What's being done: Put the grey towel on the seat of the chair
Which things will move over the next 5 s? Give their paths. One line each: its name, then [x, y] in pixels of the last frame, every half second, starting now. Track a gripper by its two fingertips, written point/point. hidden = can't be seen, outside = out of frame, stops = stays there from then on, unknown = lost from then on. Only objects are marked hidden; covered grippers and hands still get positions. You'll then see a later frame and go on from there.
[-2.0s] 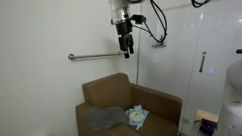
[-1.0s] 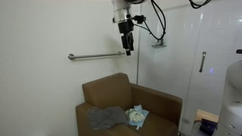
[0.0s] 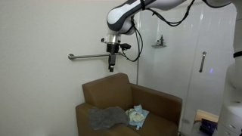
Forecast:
grey towel: [107, 117] [107, 117] [107, 117] [107, 117] [107, 117] [108, 118] [108, 118] [108, 118] [107, 118] [114, 114] [123, 109]
gripper: [111, 69]/[112, 72] [103, 78]/[104, 80] [103, 82]/[104, 84] [98, 90]/[97, 93] [96, 103]/[95, 107] [97, 109]/[93, 115] [99, 115]/[95, 120] [98, 120]/[96, 122] [97, 121]/[96, 123] [104, 112]/[103, 114] [117, 103]/[116, 104]

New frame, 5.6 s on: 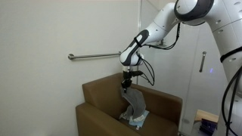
grey towel: [135, 103] [135, 103] [133, 105] [130, 109] [132, 112] [133, 115] [133, 120] stops
gripper: [127, 92]/[126, 93] [127, 93]/[127, 93] [124, 93]/[123, 94] [123, 98]/[122, 98] [126, 100]/[125, 100] [128, 103]/[127, 103] [130, 104]/[126, 105] [132, 104]/[125, 104] [134, 105]/[125, 105] [137, 105]/[127, 105] [139, 105]/[128, 106]

